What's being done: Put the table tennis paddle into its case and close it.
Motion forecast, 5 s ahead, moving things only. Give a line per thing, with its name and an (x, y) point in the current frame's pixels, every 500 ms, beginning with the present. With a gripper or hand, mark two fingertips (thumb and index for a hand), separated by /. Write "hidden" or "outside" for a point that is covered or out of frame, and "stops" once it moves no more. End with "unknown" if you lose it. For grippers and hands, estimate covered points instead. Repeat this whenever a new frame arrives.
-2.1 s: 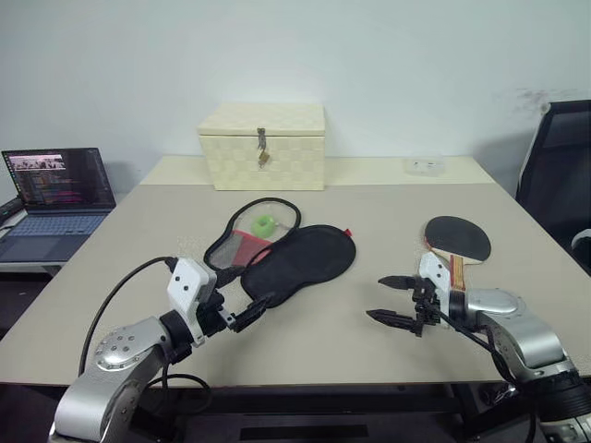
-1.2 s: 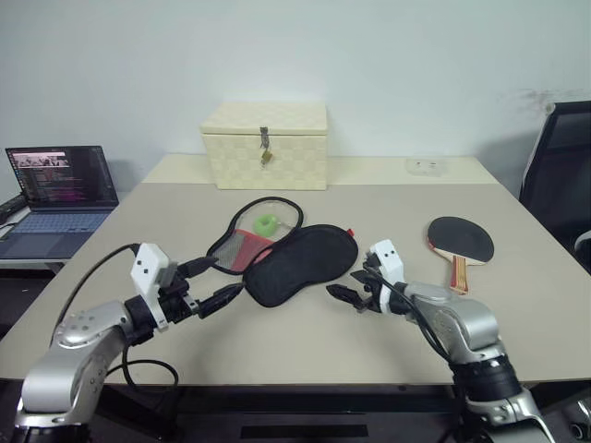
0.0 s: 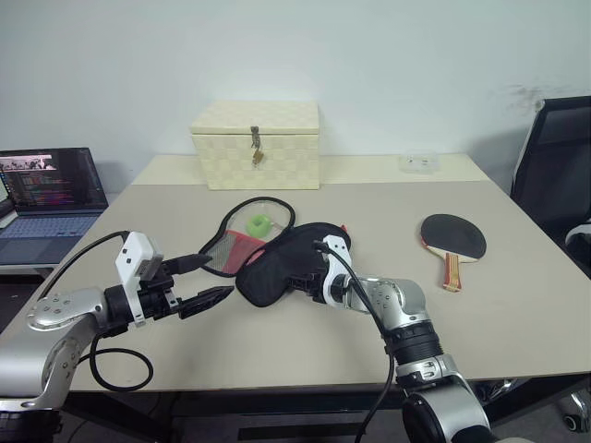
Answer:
table tennis paddle: (453, 245) (453, 245) (453, 245) (454, 244) (454, 243) (454, 243) (454, 243) (454, 242) (450, 241) (447, 240) (422, 208)
black and red paddle case: (274, 252) (274, 252) (283, 257) (294, 260) (307, 260) (318, 260) stops
green plush zipper charm: (259, 225) (259, 225) (260, 225) (263, 226) (269, 228) (275, 230) stops
left gripper: (213, 258)/(235, 288) (213, 258)/(235, 288) (220, 257)/(241, 287) (227, 255)/(249, 286) (234, 251)/(254, 283) (241, 248)/(260, 280) (247, 245)/(265, 277) (250, 244)/(269, 277) (261, 244)/(277, 277) (272, 243)/(285, 277) (262, 248)/(276, 281)
right gripper: (292, 269)/(285, 283) (290, 281)/(287, 287) (313, 280)/(313, 284) (344, 274)/(343, 279) (367, 264)/(366, 268) (384, 259)/(384, 263) (396, 253)/(392, 258) (429, 239)/(412, 245) (439, 247)/(425, 253) (449, 256)/(437, 261) (434, 232)/(424, 236)

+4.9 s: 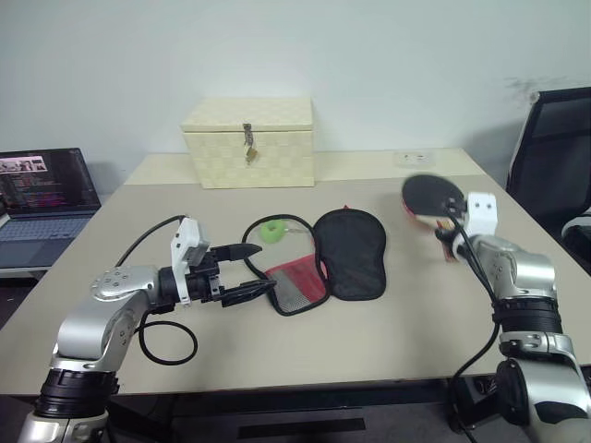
table tennis paddle: (437, 208) (371, 216) (360, 234) (356, 241) (356, 243) (357, 244) (360, 245) (367, 245) (357, 244) (361, 245) (355, 244)
black and red paddle case: (315, 260) (318, 260) (319, 260) (319, 260) (319, 260) (320, 260) (325, 259) (348, 246) (355, 251) (359, 252) (354, 252)
left gripper: (262, 248)/(277, 281) (259, 247)/(274, 281) (258, 248)/(274, 281) (250, 252)/(265, 280) (235, 259)/(248, 277) (233, 265)/(234, 268) (262, 262)/(263, 266) (317, 225)/(319, 228) (344, 206)/(345, 210) (283, 249)/(283, 252) (281, 252)/(281, 255)
right gripper: (447, 230)/(437, 234) (390, 245)/(380, 249) (375, 259)/(364, 263) (374, 256)/(358, 265) (380, 241)/(357, 260) (371, 241)/(354, 271) (375, 240)/(357, 271) (394, 233)/(372, 261) (422, 229)/(394, 246) (408, 241)/(381, 247) (394, 251)/(369, 258)

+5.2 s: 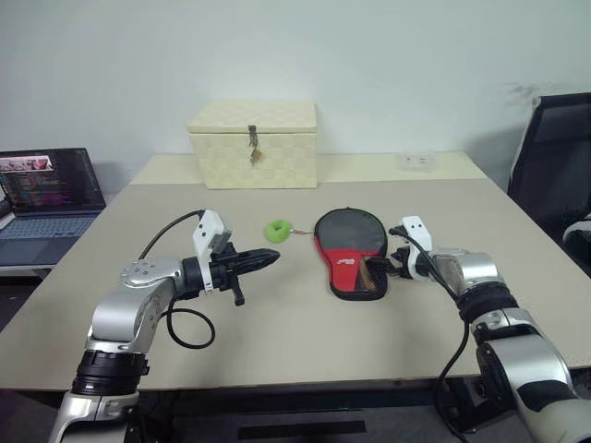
table tennis paddle: (353, 244) (341, 246) (331, 262) (323, 294) (322, 297) (322, 299) (327, 300) (331, 300) (330, 300) stops
black and red paddle case: (352, 252) (340, 253) (330, 271) (324, 309) (322, 313) (322, 315) (326, 315) (330, 316) (329, 316) stops
green plush zipper charm: (278, 231) (269, 233) (271, 235) (281, 247) (281, 249) (282, 250) (288, 249) (292, 248) (294, 248) (299, 245) (302, 240)
left gripper: (280, 253)/(280, 256) (275, 263)/(275, 266) (271, 296)/(271, 299) (283, 328)/(283, 330) (281, 328)/(281, 330) (276, 315)/(276, 317) (265, 270)/(276, 281) (265, 242)/(288, 259) (283, 248)/(300, 260) (291, 250)/(299, 255) (296, 245)/(303, 250)
right gripper: (390, 255)/(365, 261) (358, 265)/(350, 265) (339, 286)/(336, 284) (338, 323)/(335, 320) (339, 329)/(336, 327) (354, 313)/(341, 323) (346, 290)/(325, 313) (326, 286)/(305, 309) (329, 287)/(306, 307) (329, 288)/(306, 305) (331, 299)/(309, 314)

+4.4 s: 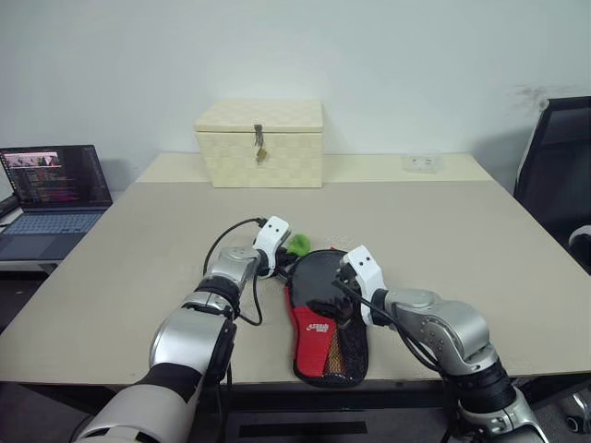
green plush zipper charm: (298, 246) (301, 241) (304, 236) hidden (341, 250) (362, 254) (379, 262) (371, 261) (355, 270) (360, 268) (365, 266)
left gripper: (290, 251)/(298, 257) (295, 246)/(302, 251) (301, 240)/(306, 245) (316, 241)/(320, 246) (336, 252)/(340, 256) (356, 256)/(360, 260) (375, 261)/(377, 269) (368, 249)/(364, 273) (341, 239)/(338, 271) (330, 245)/(335, 272) (319, 251)/(331, 272)
right gripper: (329, 286)/(306, 304) (330, 296)/(309, 312) (332, 307)/(312, 321) (331, 316)/(312, 332) (330, 321)/(311, 337) (330, 322)/(310, 339) (329, 322)/(310, 340) (325, 321)/(305, 338) (324, 312)/(303, 331) (344, 297)/(322, 321) (365, 282)/(342, 311)
human hand: outside outside outside outside (6, 183)/(19, 180) (14, 190)/(27, 187) (12, 203)/(24, 208) outside outside outside outside

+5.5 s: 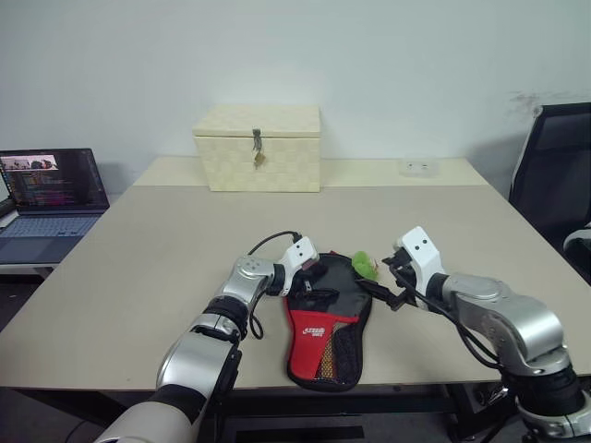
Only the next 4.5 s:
black and red paddle case: (327, 318) (328, 318) (334, 317) (337, 317) (337, 318) (337, 319) (339, 319) (340, 320) (338, 320) (328, 320)
green plush zipper charm: (365, 266) (365, 265) (376, 259) (390, 257) (390, 265) (396, 277) (402, 318) (378, 390) (362, 431) (377, 425)
left gripper: (327, 268)/(339, 293) (328, 268)/(340, 293) (330, 269)/(341, 294) (339, 275)/(350, 302) (345, 282)/(352, 312) (347, 283)/(352, 315) (349, 284)/(354, 315) (352, 285)/(359, 313) (344, 283)/(352, 309) (292, 266)/(305, 292)
right gripper: (382, 260)/(356, 281) (366, 256)/(347, 274) (373, 257)/(368, 273) (389, 259)/(384, 271) (389, 268)/(382, 277) (395, 281)/(390, 289) (404, 321)/(399, 326) (387, 390)/(383, 396) (375, 407)/(370, 415) (383, 292)/(374, 305)

